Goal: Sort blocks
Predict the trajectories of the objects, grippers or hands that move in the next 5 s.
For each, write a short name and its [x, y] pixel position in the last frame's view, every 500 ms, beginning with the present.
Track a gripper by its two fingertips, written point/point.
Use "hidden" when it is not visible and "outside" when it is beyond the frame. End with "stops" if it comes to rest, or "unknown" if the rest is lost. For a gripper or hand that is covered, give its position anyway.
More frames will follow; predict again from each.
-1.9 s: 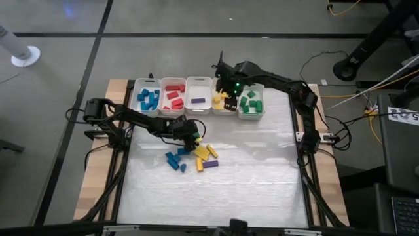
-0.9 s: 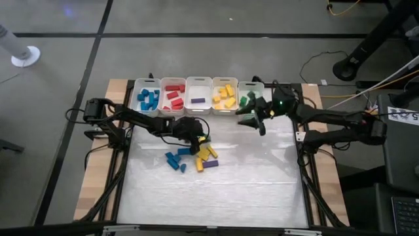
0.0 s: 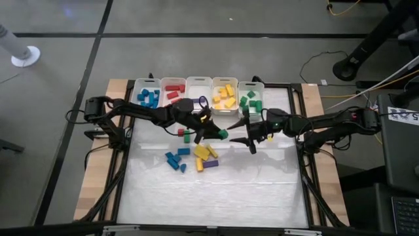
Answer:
green cube: [223, 134] [223, 139] [223, 138] [223, 138] [226, 131] [236, 117] [245, 108] hidden hidden hidden hidden
robot's left gripper: [223, 135]/[222, 138] [223, 138]/[222, 141] [223, 139]/[222, 142] [222, 139]/[221, 143] [223, 133]/[222, 138] [219, 127]/[219, 132] [211, 141]/[210, 147] [195, 163]/[192, 171] [190, 164]/[186, 172] [186, 165]/[184, 174] [186, 164]/[188, 172]
robot's right gripper: [229, 140]/[227, 129] [230, 143]/[227, 132] [219, 145]/[215, 134] [218, 143]/[216, 136] [218, 138]/[216, 131] [232, 120]/[231, 113] [246, 99]/[247, 92] [247, 100]/[249, 94] [247, 100]/[248, 94] [247, 101]/[248, 94] [244, 103]/[246, 97]

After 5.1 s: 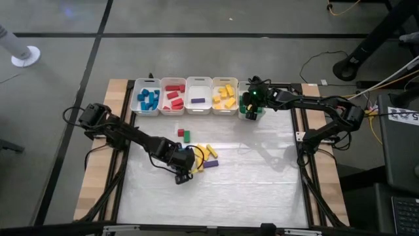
robot's left gripper: [186, 163]/[188, 171] [182, 160]/[185, 167] [183, 161]/[186, 169] [182, 162]/[185, 170] [183, 164]/[184, 167] [179, 135]/[180, 138] [152, 96]/[155, 98] [143, 90]/[148, 93] [156, 108]/[161, 112] [177, 133]/[178, 139] [183, 143]/[183, 150]
robot's right gripper: [244, 103]/[246, 97] [244, 103]/[246, 97] [244, 103]/[246, 97] [244, 103]/[246, 97] [244, 103]/[246, 97] [238, 108]/[239, 102] [227, 129]/[228, 122] [219, 142]/[219, 135] [215, 146]/[215, 139] stops

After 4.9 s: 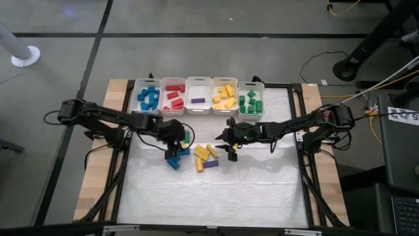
blue rectangular block: [184, 151] [184, 151] [184, 151] [184, 151] hidden hidden hidden hidden [202, 143] stops
blue cylinder: [173, 164] [173, 164] [173, 164] [168, 168] [157, 176] [146, 184] [137, 190] [128, 197] [124, 201] stops
robot's left gripper: [182, 141]/[182, 148] [185, 144]/[185, 151] [186, 148]/[186, 155] [186, 149]/[186, 156] [188, 151]/[189, 153] [198, 146]/[198, 148] [203, 145]/[204, 147] [207, 144]/[207, 146] [205, 143]/[205, 148] [202, 142]/[202, 149] [199, 142]/[199, 144]
robot's right gripper: [215, 146]/[215, 139] [215, 146]/[215, 139] [215, 146]/[215, 139] [215, 146]/[215, 138] [214, 146]/[214, 138] [207, 147]/[207, 140] [205, 147]/[205, 139] [205, 146]/[205, 140] [205, 144]/[205, 142] stops

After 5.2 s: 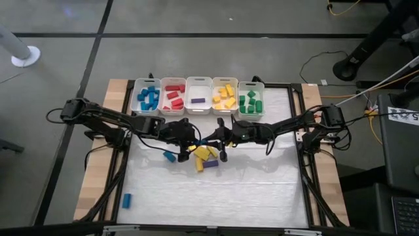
blue rectangular block: [202, 142] [164, 114] [145, 95] [152, 91] stops
robot's left gripper: [199, 142]/[199, 144] [184, 130]/[184, 132] [144, 105]/[146, 106] [137, 99]/[143, 102] [149, 142]/[155, 143] [133, 170]/[140, 171] [129, 195]/[137, 197] [126, 203]/[133, 205] [120, 200]/[127, 201] stops

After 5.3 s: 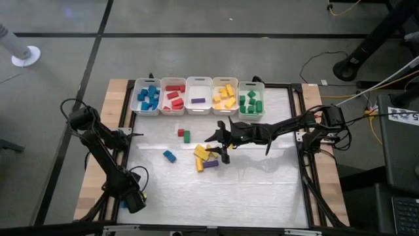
robot's left gripper: [123, 199]/[128, 201] [121, 194]/[127, 197] [126, 200]/[132, 203] [128, 200]/[131, 204] [120, 203]/[120, 205] [127, 201]/[127, 201] [139, 189]/[139, 189] [145, 180]/[145, 180] [143, 163]/[144, 170] [147, 159]/[148, 167] [158, 156]/[159, 160]

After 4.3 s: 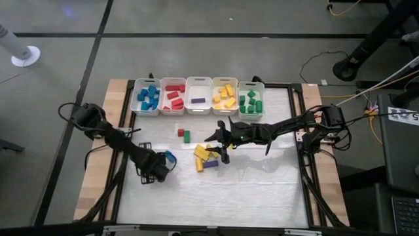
blue cube: [167, 154] hidden hidden hidden [174, 149] [174, 149] [174, 149] [174, 149] [174, 149] hidden [174, 149]
narrow yellow block: [212, 151] [212, 151] [212, 151] [212, 151] [212, 151] [212, 151] [212, 151] [212, 151] [212, 151] [212, 150] [211, 134]
robot's left gripper: [146, 159]/[147, 168] [150, 159]/[151, 164] [169, 147]/[170, 151] [163, 99]/[167, 103] [147, 86]/[152, 90] [152, 88]/[160, 90] [182, 95]/[187, 99] [189, 110]/[193, 116] [191, 121]/[195, 127] [188, 134]/[190, 141] [170, 142]/[174, 147]
robot's right gripper: [205, 149]/[204, 141] [205, 149]/[204, 141] [206, 150]/[206, 142] [209, 146]/[210, 138] [209, 146]/[210, 138] [209, 146]/[210, 138] [215, 152]/[217, 146] [216, 153]/[218, 147] [213, 158]/[215, 151] [214, 154]/[215, 150] [212, 145]/[213, 142]

